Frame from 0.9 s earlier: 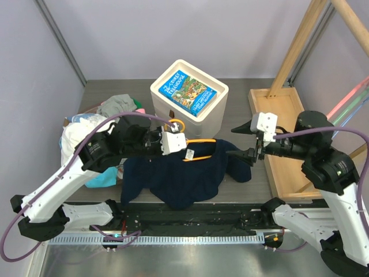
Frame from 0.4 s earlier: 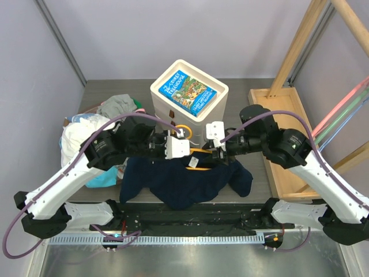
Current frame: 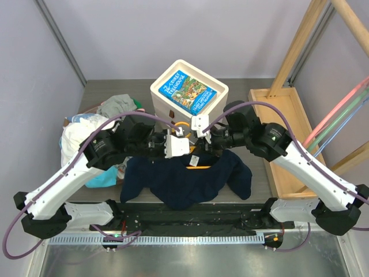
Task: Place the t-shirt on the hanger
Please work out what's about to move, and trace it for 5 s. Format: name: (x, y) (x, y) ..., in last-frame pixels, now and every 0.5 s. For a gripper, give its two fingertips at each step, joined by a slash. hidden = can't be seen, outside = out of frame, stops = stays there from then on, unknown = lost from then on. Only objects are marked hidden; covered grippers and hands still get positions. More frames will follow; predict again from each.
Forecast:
navy t-shirt: (186, 175) (192, 173) (201, 175) (205, 177) (199, 183) (200, 186) (206, 186) (218, 175) (256, 147) (274, 105) (288, 84)
orange plastic hanger: (191, 154) (194, 150) (200, 151) (206, 153) (196, 166) (199, 168) (208, 163) (239, 151) (287, 112) (306, 58) (316, 37)
robot's left gripper: (174, 149)/(174, 151) (161, 144)/(162, 149) (165, 131)/(170, 153) (192, 148)/(192, 149) (182, 156)/(182, 157) (186, 154)/(186, 155) (195, 134)/(193, 161) (182, 123)/(188, 151) (173, 123)/(181, 150) (166, 126)/(176, 153) (168, 128)/(177, 155)
robot's right gripper: (193, 151)/(193, 150) (202, 148)/(202, 146) (210, 150)/(210, 148) (219, 154)/(220, 150) (238, 194)/(239, 179) (230, 198)/(230, 194) (235, 193)/(235, 192) (248, 194)/(248, 193) (270, 142)/(270, 143) (276, 78)/(276, 79) (279, 69)/(280, 69)

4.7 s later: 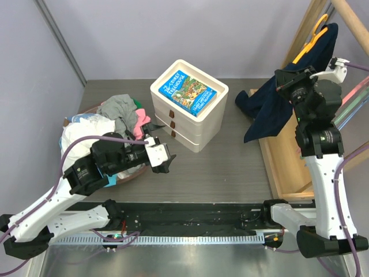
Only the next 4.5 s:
navy t-shirt: (283, 89) (294, 79) (301, 71) (301, 65) (295, 65) (288, 70) (286, 73) (287, 75) (290, 75) (291, 75)
orange plastic hanger: (313, 42) (319, 32) (324, 23) (326, 18) (325, 19) (324, 22) (323, 25) (324, 27) stops
robot's left gripper: (167, 127)/(176, 154) (168, 129)/(177, 155) (170, 129)/(177, 156) (168, 129)/(176, 156) (168, 130)/(175, 157) (168, 131)/(175, 158) (166, 128)/(175, 155) (153, 125)/(167, 148) (128, 127)/(148, 142) (100, 152)/(124, 160)
robot's right gripper: (279, 72)/(279, 73) (281, 66)/(282, 66) (289, 44)/(290, 45) (286, 36)/(287, 37) (284, 33)/(285, 34) (289, 31)/(290, 32) (282, 27)/(288, 47) (273, 46)/(285, 62) (238, 101)/(258, 96) (241, 164)/(257, 148)

